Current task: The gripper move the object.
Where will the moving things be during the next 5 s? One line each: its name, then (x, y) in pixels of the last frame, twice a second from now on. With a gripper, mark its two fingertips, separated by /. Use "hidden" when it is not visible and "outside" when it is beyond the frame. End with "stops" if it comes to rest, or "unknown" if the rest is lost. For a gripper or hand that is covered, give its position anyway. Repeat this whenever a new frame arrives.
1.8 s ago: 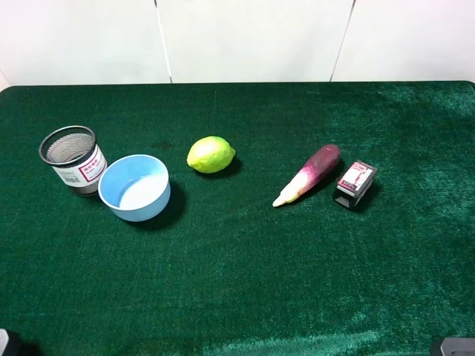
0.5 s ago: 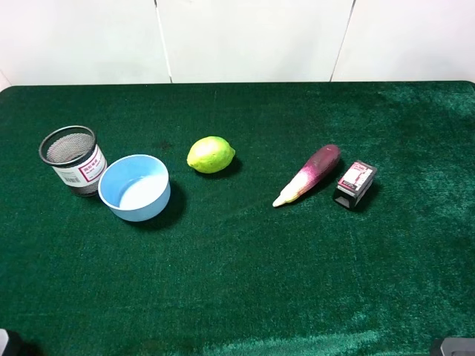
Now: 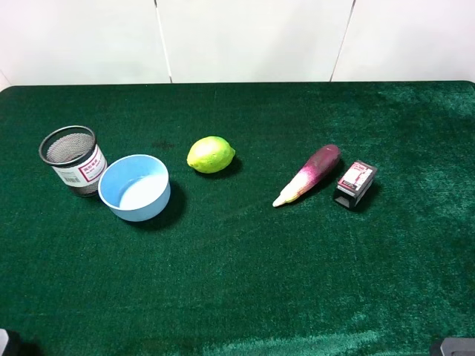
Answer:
black robot gripper: outside (454, 142)/(474, 174) (436, 138)/(474, 168) (413, 134)/(472, 164) (382, 134)/(451, 162) (353, 142)/(416, 167) (340, 162)/(397, 185) (333, 175)/(387, 196) (336, 179)/(379, 200) (343, 183)/(374, 198) (347, 182)/(375, 194)

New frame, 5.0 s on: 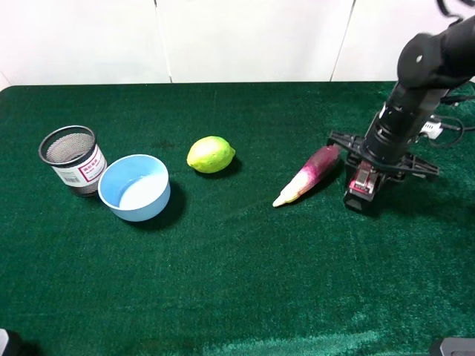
small black box with pink and white label: (364, 185) (373, 153) (374, 120) (351, 84) (314, 61) (269, 82) (251, 109) (253, 128) (257, 134) stops
black robot gripper: (347, 182)/(376, 194) (354, 153)/(387, 163) (354, 123)/(390, 130) (330, 89)/(366, 91) (295, 68)/(328, 68) (252, 90)/(282, 87) (236, 116)/(263, 111) (241, 137)/(265, 129) (243, 144)/(271, 133) (238, 143)/(281, 126) (242, 127)/(288, 106)

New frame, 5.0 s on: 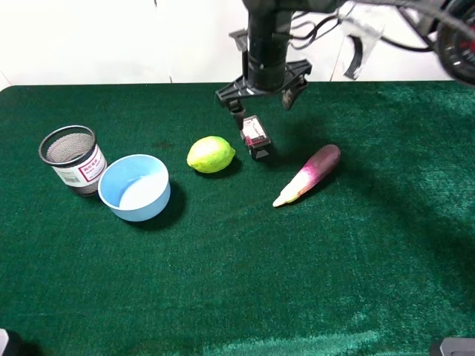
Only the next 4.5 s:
black robot gripper: (242, 131)/(287, 110) (247, 88)/(301, 71) (291, 85)/(359, 74) (335, 83)/(417, 78) (379, 80)/(474, 82) outside outside outside outside outside

